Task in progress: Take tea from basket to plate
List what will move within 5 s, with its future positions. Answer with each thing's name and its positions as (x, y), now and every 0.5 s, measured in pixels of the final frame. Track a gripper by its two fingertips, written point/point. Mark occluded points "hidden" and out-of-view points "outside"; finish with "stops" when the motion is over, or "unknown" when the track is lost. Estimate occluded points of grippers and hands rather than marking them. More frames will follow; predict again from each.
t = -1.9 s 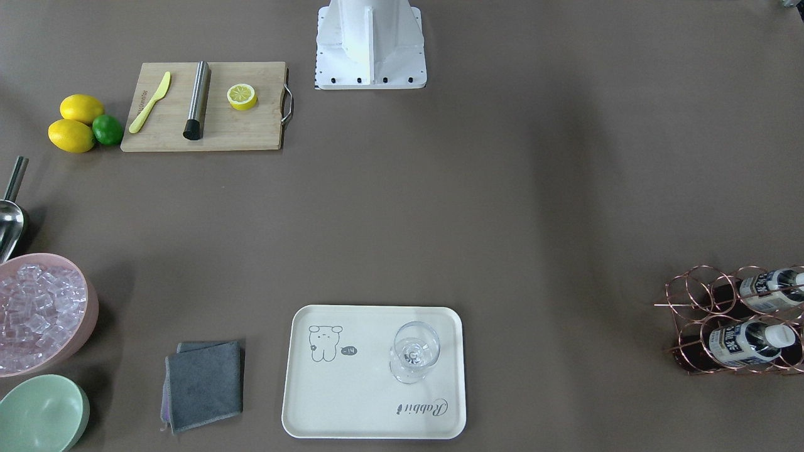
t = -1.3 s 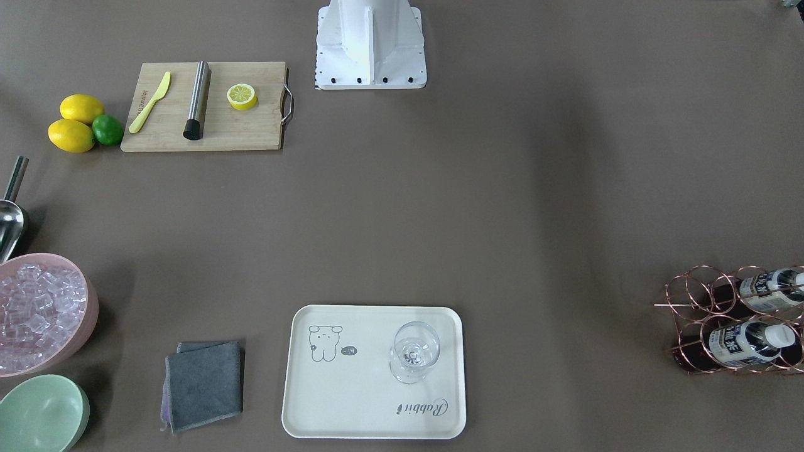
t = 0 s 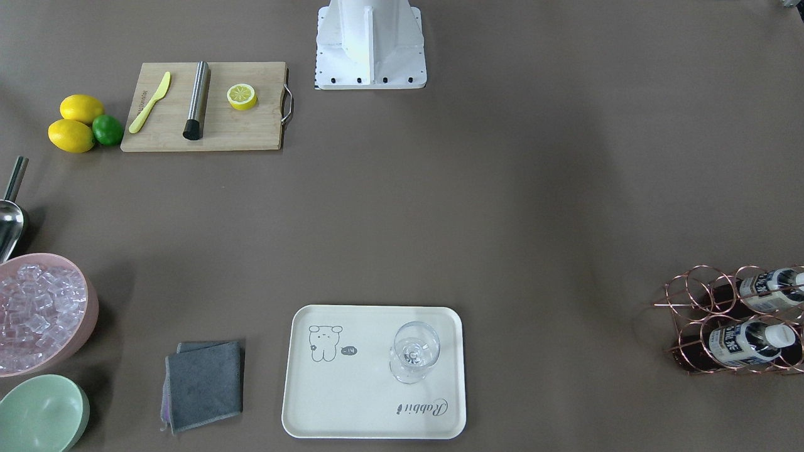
copper wire basket: (747, 320) (747, 320) (747, 320) (747, 320) (747, 314) (746, 303) (744, 291) (716, 266) (668, 232) (589, 206) (497, 183)
tea bottle with white cap: (736, 345) (736, 345) (736, 345) (736, 345) (735, 340) (732, 330) (730, 319) (691, 293) (626, 257) (539, 226) (442, 199)
tea bottle with white cap: (765, 293) (765, 293) (765, 293) (765, 293) (765, 287) (766, 278) (766, 268) (733, 242) (677, 206) (593, 181) (499, 160)
tea bottle with white cap: (799, 350) (799, 350) (799, 350) (799, 350) (799, 344) (798, 332) (798, 320) (773, 296) (730, 264) (645, 239) (543, 217)
robot's left gripper: outside outside outside outside outside outside outside outside outside/(796, 181) (679, 161)/(674, 149) (539, 133)/(537, 121)

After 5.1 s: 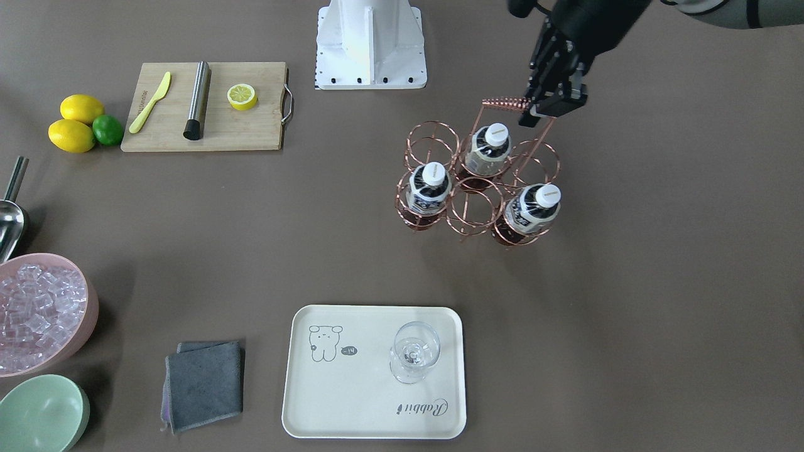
copper wire basket: (482, 180) (445, 169) (408, 158) (373, 148) stops
tea bottle with white cap: (427, 195) (393, 186) (360, 177) (328, 168) (326, 166) stops
tea bottle with white cap: (485, 157) (446, 146) (408, 136) (372, 125) stops
tea bottle with white cap: (528, 213) (492, 196) (456, 179) (422, 163) stops
robot's left gripper: (518, 128)/(517, 116) (413, 96)/(413, 85) (380, 82)/(380, 72) (376, 79)/(374, 69) (374, 86)/(372, 76) (374, 88)/(372, 78) (376, 91)/(374, 80) (376, 91)/(375, 81) stops
robot's right gripper: outside outside outside (115, 198)/(55, 222) (220, 151)/(163, 176) (265, 125)/(211, 146) (294, 124)/(244, 141) (306, 121)/(262, 136) (312, 115)/(267, 129) (316, 104)/(274, 123) (315, 108)/(277, 132)

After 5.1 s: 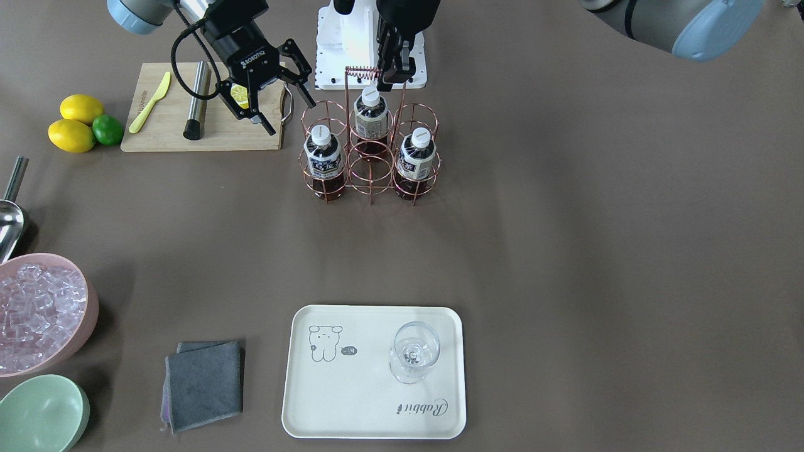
tea bottle with white cap: (324, 161) (324, 161) (324, 161) (324, 161) (324, 161) (323, 156) (320, 146) (308, 117) (288, 149) (265, 199) (247, 248)
robot's right gripper: (313, 110)/(275, 135) (326, 125)/(288, 151) (332, 127)/(294, 153) (332, 128)/(296, 154) (334, 128)/(299, 152) (330, 137)/(315, 147) (327, 118)/(311, 129) (315, 79)/(298, 89) (276, 47)/(255, 60) (246, 114)/(222, 126) (236, 218)/(212, 230)

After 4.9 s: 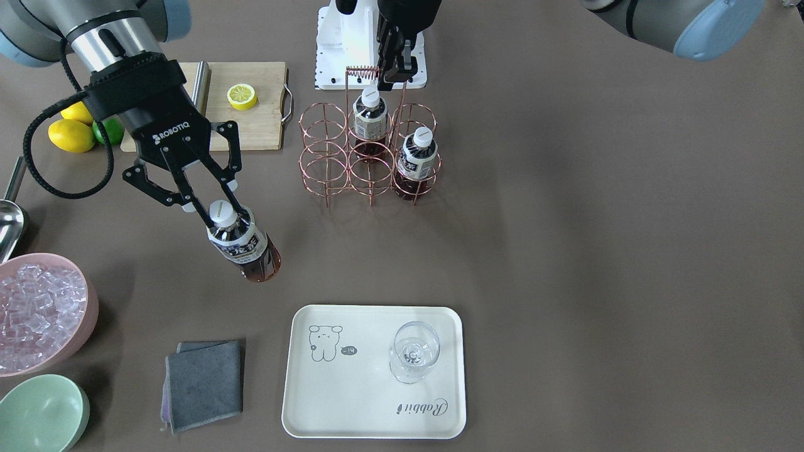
copper wire basket: (369, 146) (369, 147) (415, 178) (488, 206) (607, 220) (707, 238) (724, 266) (741, 293) (743, 305) (743, 314) (740, 317)
tea bottle with white cap: (245, 242) (259, 288) (287, 330) (309, 358) (315, 359) stops
tea bottle with white cap: (371, 121) (371, 121) (414, 150) (485, 174) (605, 186) (707, 201) (734, 234) (759, 266) (761, 278) (761, 288) (756, 291)
tea bottle with white cap: (416, 162) (416, 162) (472, 187) (552, 211) (671, 228) (769, 248) (778, 284) (786, 320) (789, 331) (790, 341) (787, 345)
robot's left gripper: (381, 96)/(379, 85) (383, 97)/(381, 87) (421, 105)/(417, 94) (540, 116)/(532, 104) (709, 132)/(698, 119) outside outside outside outside outside outside
robot's right gripper: (237, 210)/(213, 223) (250, 256)/(224, 267) (283, 308)/(258, 317) (310, 344)/(286, 353) (323, 344)/(300, 352) (337, 334)/(290, 352) (345, 321)/(282, 344) (303, 254)/(233, 271) (150, 238)/(85, 244) outside outside

